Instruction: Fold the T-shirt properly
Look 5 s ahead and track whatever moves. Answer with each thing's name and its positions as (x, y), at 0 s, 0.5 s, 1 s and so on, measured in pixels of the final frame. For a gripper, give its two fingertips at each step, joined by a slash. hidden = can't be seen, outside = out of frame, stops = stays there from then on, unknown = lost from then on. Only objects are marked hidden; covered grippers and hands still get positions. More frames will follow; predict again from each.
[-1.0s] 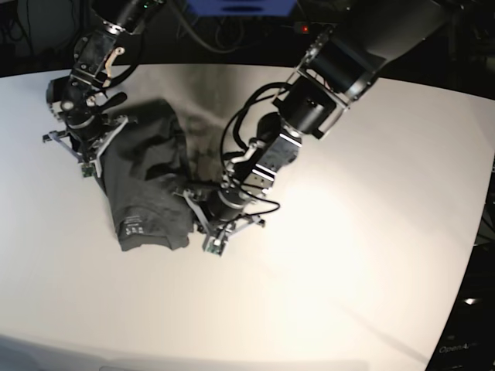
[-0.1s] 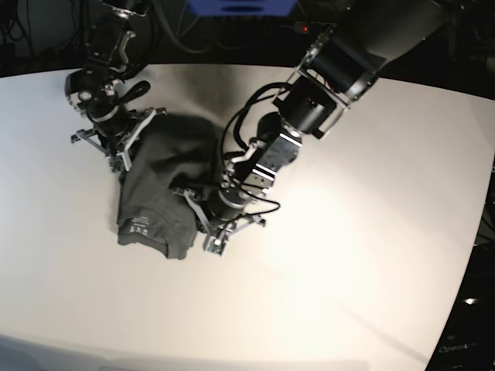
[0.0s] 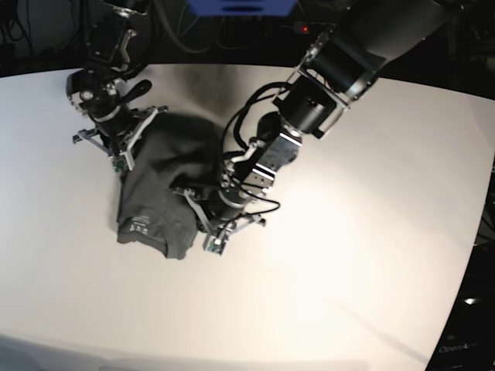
robot's left gripper: (204, 229)/(202, 228) (204, 229)/(203, 228) (224, 230)/(223, 230) (221, 237)/(220, 236) (300, 187)/(298, 187) (319, 104)/(317, 103) (292, 82)/(291, 82) (276, 92)/(274, 91) (280, 86)/(278, 86) (288, 88)/(286, 88) (308, 18)/(307, 17)
robot's right gripper: (141, 147)/(140, 148) (143, 147)/(143, 147) (125, 146)/(125, 147) (106, 151)/(105, 151) (26, 137)/(26, 137) (11, 46)/(10, 46) outside outside outside outside (90, 3)/(90, 3)

